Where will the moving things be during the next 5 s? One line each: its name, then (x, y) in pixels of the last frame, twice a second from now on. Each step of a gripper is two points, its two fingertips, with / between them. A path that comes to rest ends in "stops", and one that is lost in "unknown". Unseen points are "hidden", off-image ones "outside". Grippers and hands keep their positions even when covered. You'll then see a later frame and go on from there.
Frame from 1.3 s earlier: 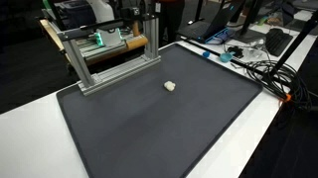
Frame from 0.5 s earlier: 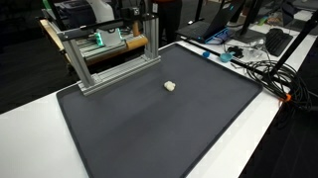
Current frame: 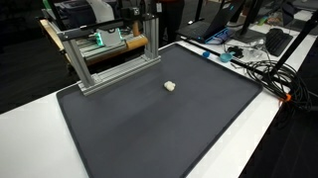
gripper: (127, 1)/outside (128, 3)/outside (125, 9)/(143, 5) (125, 10)/(143, 6) (126, 10)/(144, 7) (126, 12)/(143, 8) (127, 12)/(142, 9) (126, 12)/(141, 10) (128, 13)/(139, 11) stops

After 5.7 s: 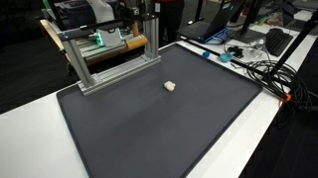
wooden dough roller: (137, 38) (137, 38) (137, 38) (137, 38) (137, 38) (138, 38) (139, 38) (139, 38) (145, 34) (152, 36) (161, 41)
gripper: (126, 12)/(139, 10) (127, 12)/(140, 10) (125, 12)/(140, 10) (128, 13)/(139, 11) (128, 12)/(139, 11) (128, 13)/(139, 11) (129, 13)/(138, 11) (130, 14)/(137, 11) (134, 9)/(142, 7) outside (157, 11)/(167, 9)

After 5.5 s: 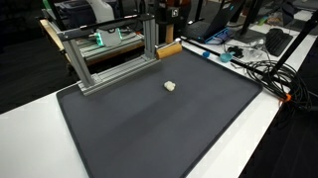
wooden dough roller: (169, 45) (175, 61) (170, 66) (170, 72) (171, 77) (170, 79) (169, 78) (166, 75) (165, 72) (169, 73) (169, 76)
gripper: (164, 15)/(174, 13) (170, 36)/(181, 35) (167, 42)/(178, 41) (167, 50)/(178, 49) (168, 56)/(178, 55) (168, 58)/(178, 57) (167, 58)/(177, 57) (165, 59)/(174, 58) (164, 57)/(173, 55) (168, 54)/(178, 52) (167, 58)/(176, 57)

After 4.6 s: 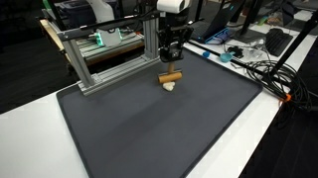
wooden dough roller: (170, 74) (169, 77) (170, 79) (171, 80) (172, 82) (172, 84) (171, 77) (170, 71) (169, 66) (171, 72) (173, 78)
gripper: (168, 55)/(177, 53) (167, 58)/(176, 57) (168, 60)/(178, 58) (169, 61)/(179, 60) (170, 63)/(180, 62) (170, 65)/(181, 64) (170, 67)/(181, 65) (166, 52)/(175, 50) (169, 43)/(176, 40) (173, 53)/(180, 50) (178, 58)/(181, 54)

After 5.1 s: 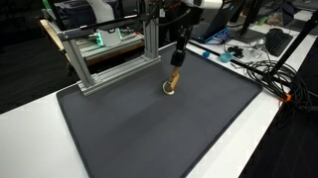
wooden dough roller: (173, 79) (172, 82) (172, 83) (171, 83) (170, 83) (168, 82) (154, 79) (159, 80) (164, 81) (168, 82) (168, 82)
gripper: (178, 58)/(181, 53) (178, 62)/(181, 58) (178, 63)/(181, 59) (177, 63)/(180, 59) (176, 63)/(180, 59) (173, 63)/(178, 59) (163, 66)/(169, 62) (165, 63)/(171, 60) (173, 59)/(179, 55) (168, 64)/(175, 60) (166, 64)/(174, 61)

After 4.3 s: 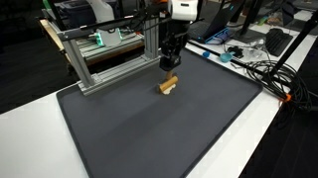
wooden dough roller: (168, 82) (168, 82) (167, 82) (165, 80) (161, 77) (165, 77) (170, 73) (165, 71) (164, 74) (166, 78) (168, 81)
gripper: (168, 63)/(175, 59) (166, 64)/(174, 61) (166, 64)/(175, 61) (166, 64)/(175, 61) (162, 64)/(170, 62) (164, 62)/(172, 59) (170, 53)/(178, 50) (161, 49)/(169, 47) (158, 53)/(167, 50) (160, 57)/(169, 55) (164, 61)/(173, 58)

